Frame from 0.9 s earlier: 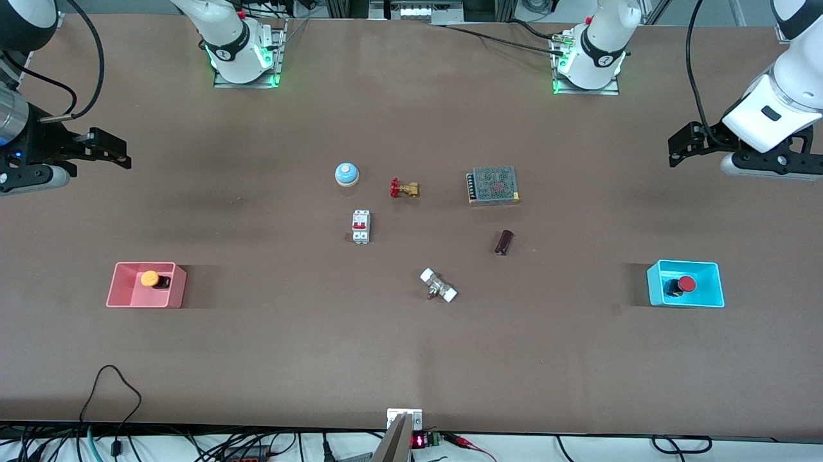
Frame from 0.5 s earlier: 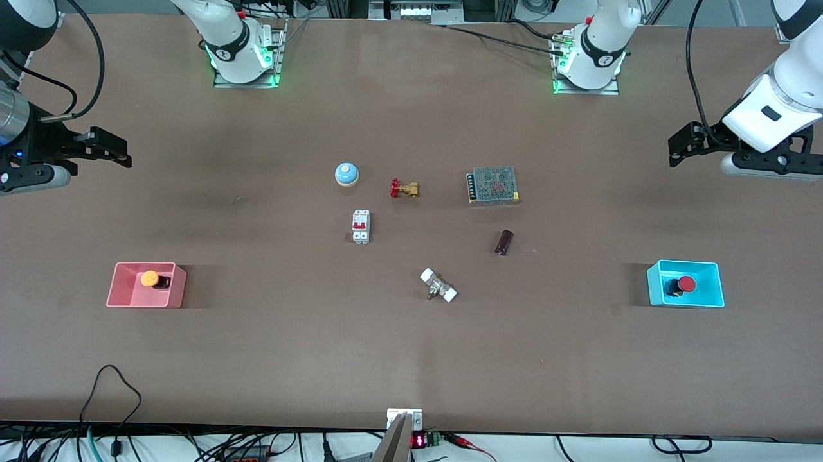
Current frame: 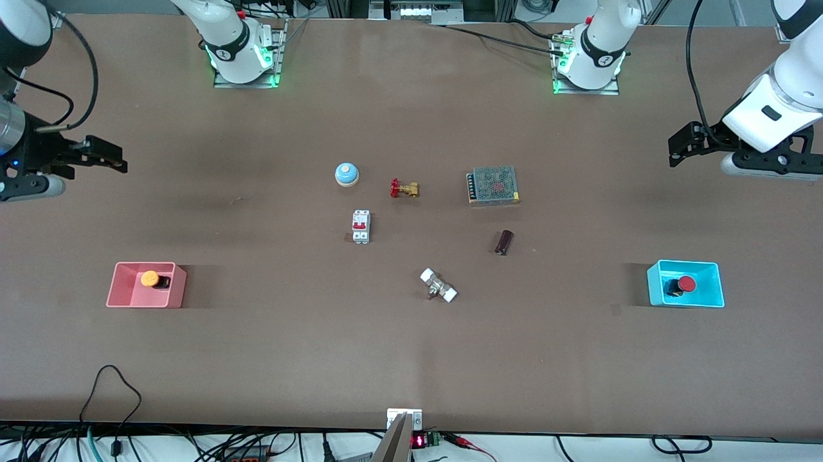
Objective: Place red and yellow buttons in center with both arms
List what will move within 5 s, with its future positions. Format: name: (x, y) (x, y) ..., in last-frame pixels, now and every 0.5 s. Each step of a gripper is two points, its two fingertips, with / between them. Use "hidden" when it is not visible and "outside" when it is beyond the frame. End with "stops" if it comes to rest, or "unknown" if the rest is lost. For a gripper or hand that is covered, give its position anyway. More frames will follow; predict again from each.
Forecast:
yellow push button: (154, 280) (154, 280) (154, 280) (154, 280) (154, 280) (154, 280) (154, 280) (154, 280) (153, 280) (150, 280) (132, 270)
robot's left gripper: (673, 163)/(724, 167) (672, 161)/(723, 165) (673, 160)/(724, 164) (673, 160)/(724, 164) (673, 160)/(725, 164) (667, 163)/(716, 167) (687, 214)/(731, 213) (694, 269)/(735, 272) (675, 287)/(712, 290) (669, 286)/(699, 289) (670, 288)/(696, 290)
robot's right gripper: (75, 174)/(123, 168) (77, 212)/(122, 208) (90, 247)/(132, 244) (101, 265)/(142, 260) (117, 275)/(155, 271) (126, 280)/(163, 275) (129, 283)/(165, 277) (134, 282)/(165, 278) (143, 282)/(160, 279) (144, 282)/(158, 280) (124, 271)/(140, 267)

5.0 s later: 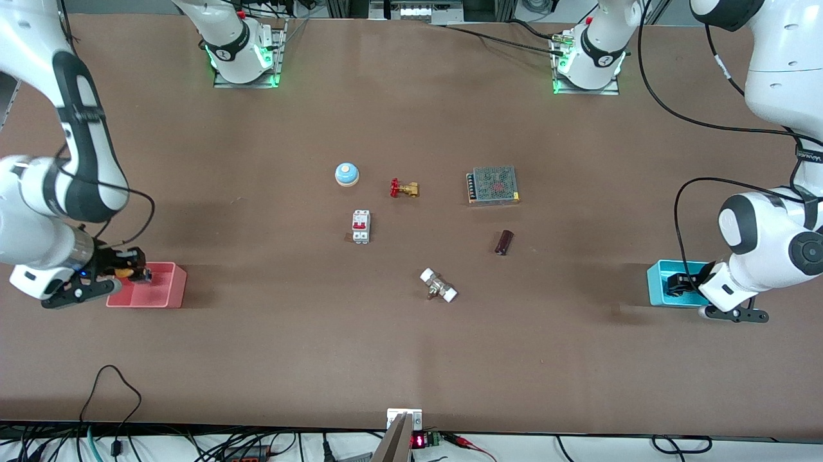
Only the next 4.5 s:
yellow push button: (130, 272) (172, 240) (209, 236) (247, 233) (282, 230) stops
red push button: (682, 285) (681, 285) (658, 270) (634, 255) (611, 241) (591, 237) (572, 234) (559, 230) stops
robot's left gripper: (670, 288)/(697, 290) (669, 289)/(683, 290) (679, 292)/(693, 294) (686, 262)/(701, 264) (594, 241)/(607, 241) (551, 234)/(563, 234) (549, 234)/(563, 233) (551, 232)/(586, 230) (594, 217)/(637, 213) (646, 192)/(696, 199)
robot's right gripper: (125, 273)/(140, 269) (165, 243)/(181, 241) (226, 233)/(241, 232) (263, 230)/(277, 228) (275, 231)/(288, 229) (271, 232)/(294, 228) (259, 242)/(294, 239) (193, 238)/(232, 239) (81, 198)/(127, 200) (60, 166)/(109, 166)

